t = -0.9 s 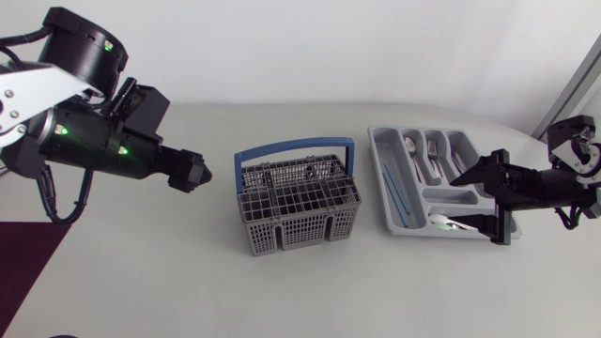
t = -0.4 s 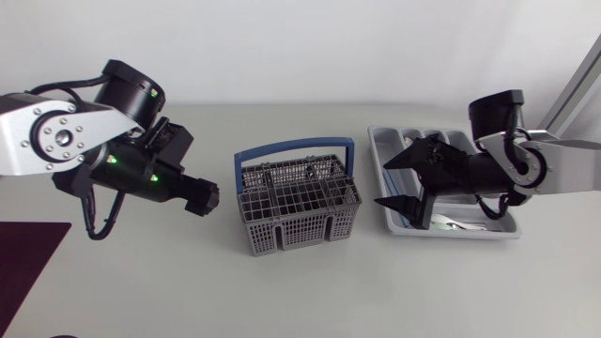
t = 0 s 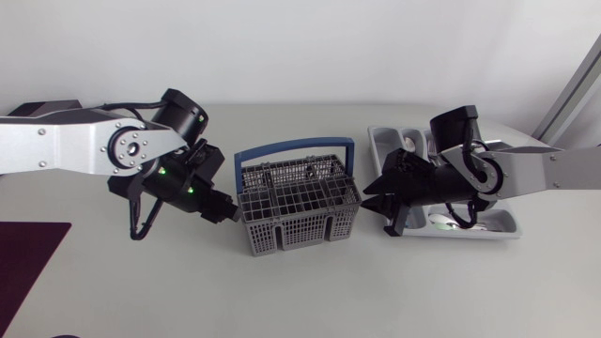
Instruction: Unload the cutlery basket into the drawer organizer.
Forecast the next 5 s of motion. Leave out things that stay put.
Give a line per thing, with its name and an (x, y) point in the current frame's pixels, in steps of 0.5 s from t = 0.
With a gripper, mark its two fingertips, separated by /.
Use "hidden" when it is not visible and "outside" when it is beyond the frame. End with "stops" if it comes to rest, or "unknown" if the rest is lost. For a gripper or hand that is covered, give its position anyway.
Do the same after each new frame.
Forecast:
gray cutlery basket with blue handle: (298, 199) (285, 192) (273, 180) stops
robot's left gripper: (214, 216)/(231, 224) (221, 201)/(229, 204) (209, 189)/(216, 192) (195, 153)/(202, 155) (232, 175)/(238, 178) (234, 189)/(239, 192) (193, 163)/(205, 169) (137, 154)/(179, 172) (115, 172)/(161, 191) (85, 177)/(138, 199) (79, 193)/(133, 207)
robot's right gripper: (359, 207)/(364, 194) (338, 210)/(340, 205) (330, 194)/(332, 190) (337, 176)/(339, 171) (317, 189)/(319, 185) (315, 188)/(317, 184) (352, 169)/(361, 156) (397, 186)/(433, 148) (448, 191)/(502, 156) (481, 189)/(545, 164) (477, 200)/(538, 186)

